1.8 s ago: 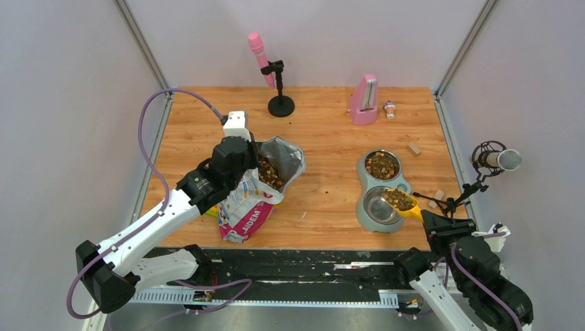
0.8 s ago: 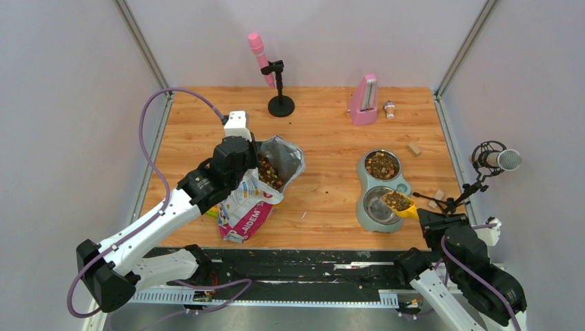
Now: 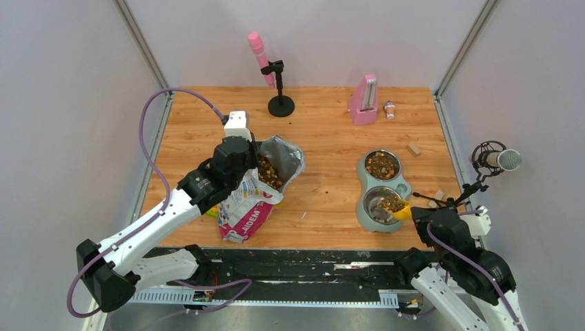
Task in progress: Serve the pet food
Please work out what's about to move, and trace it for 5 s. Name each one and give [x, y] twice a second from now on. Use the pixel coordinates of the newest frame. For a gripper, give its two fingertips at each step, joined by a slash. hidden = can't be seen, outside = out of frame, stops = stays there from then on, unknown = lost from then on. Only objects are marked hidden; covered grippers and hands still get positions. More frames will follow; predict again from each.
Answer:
yellow scoop: [399, 210] [399, 212] [399, 209] [402, 203] [402, 204] [385, 155] [305, 157] [280, 169] stops
robot's right gripper: [414, 210]/[417, 216] [409, 208]/[413, 215] [407, 204]/[412, 210] [411, 193]/[417, 199] [407, 187]/[414, 193] [393, 148]/[398, 152] [304, 144]/[310, 145] [276, 164]/[282, 162] [280, 167]/[286, 167] [283, 166]/[286, 168] [299, 159]/[302, 161]

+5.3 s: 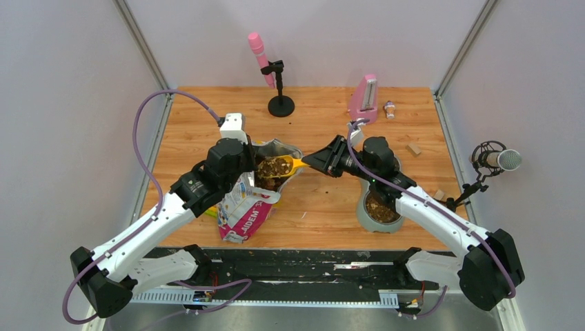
yellow scoop: [283, 165] [287, 163] [288, 162] [289, 161] [294, 160] [293, 160] [290, 161] [290, 164] [293, 164] [318, 154] [344, 148]
robot's right gripper: [303, 159]/[305, 161] [307, 154]/[310, 157] [305, 155]/[309, 157] [310, 156]/[313, 158] [320, 157]/[321, 161] [322, 160]/[321, 163] [319, 161]/[316, 165] [321, 162]/[319, 166] [321, 162]/[318, 166] [338, 159]/[335, 162] [372, 159]/[370, 161]

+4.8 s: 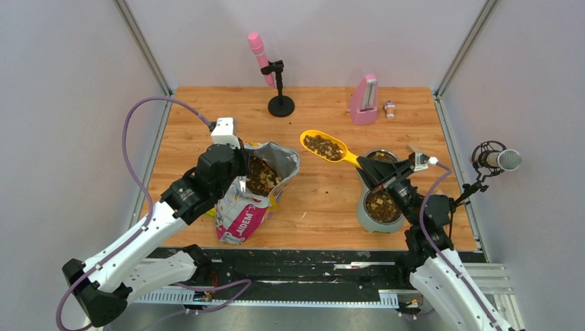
yellow scoop: [331, 149] [360, 148] [381, 158] [394, 170] [400, 186] [405, 206] [405, 213] [407, 217] [409, 217] [405, 210] [398, 207]
robot's right gripper: [358, 157]/[355, 159] [383, 161]/[381, 164] [398, 171]/[397, 175] [414, 183]/[413, 188] [424, 198]/[423, 204] [424, 214]/[424, 220] [419, 215]/[421, 222] [419, 217]/[421, 224] [422, 215]/[425, 222] [417, 207]/[420, 214] [407, 201]/[411, 208]

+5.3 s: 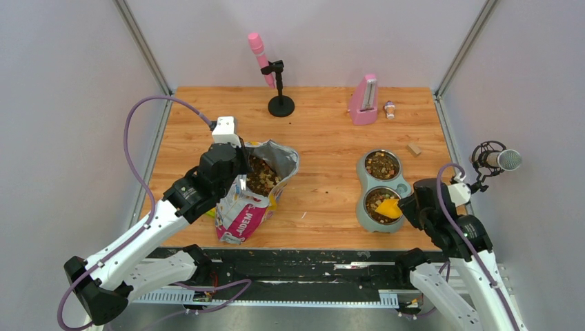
yellow scoop: [393, 208] [392, 207] [393, 199] [379, 179] [334, 177] [309, 194] [304, 201] [302, 201] [303, 202] [302, 201] [314, 213]
robot's right gripper: [401, 202]/[406, 208] [398, 196]/[405, 200] [400, 188]/[408, 191] [397, 174]/[402, 178] [342, 167]/[345, 171] [320, 184]/[323, 187] [320, 190]/[333, 199] [322, 175]/[341, 183] [283, 153]/[303, 149] [284, 157]/[285, 157] [264, 139]/[264, 139]

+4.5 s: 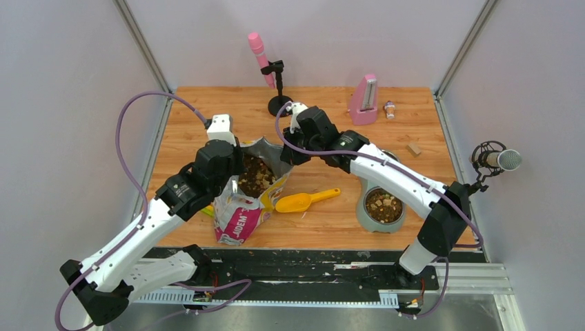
pet food bag: [250, 191] [259, 185] [267, 179] [269, 175] [269, 174] [267, 174] [264, 174] [267, 174] stops
yellow scoop: [302, 201] [314, 214] [327, 226] [332, 230] stops
robot's left gripper: [244, 152]/[244, 152] [252, 154]/[252, 154] [254, 153]/[254, 153] [253, 150]/[253, 150] [252, 150]/[252, 150] [240, 141]/[256, 136] [212, 69]/[247, 81] [204, 91]/[224, 116] [238, 131]/[242, 155] [248, 124]/[249, 148] [254, 140]/[254, 140]
robot's right gripper: [283, 156]/[284, 156] [263, 138]/[263, 137] [249, 127]/[252, 124] [272, 146]/[287, 124] [281, 174]/[297, 152] [285, 165]/[286, 163] [287, 166]/[287, 165] [301, 160]/[302, 159] [299, 162]/[299, 161] stops

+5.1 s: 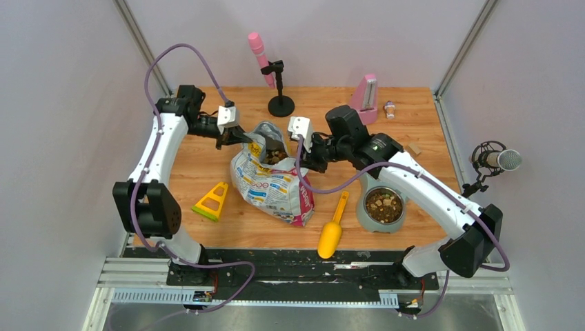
pet food bag: [271, 176] [278, 180] [281, 185] [277, 188] [273, 188] [272, 185] [274, 178] [281, 166] stops
robot's left gripper: [253, 141]/[253, 141] [238, 160]/[238, 160] [236, 176]/[236, 176] [233, 176]/[233, 176] [233, 177]/[233, 177] [225, 170]/[225, 170] [219, 158]/[219, 158] [207, 123]/[227, 146] [273, 116]/[275, 148] [303, 129]/[304, 155] [301, 128]/[308, 143]
robot's right gripper: [296, 163]/[297, 162] [322, 149]/[322, 148] [321, 149]/[321, 148] [319, 154]/[320, 145] [309, 157]/[308, 147] [312, 151]/[312, 149] [310, 145]/[311, 144] [320, 139]/[320, 137] stops

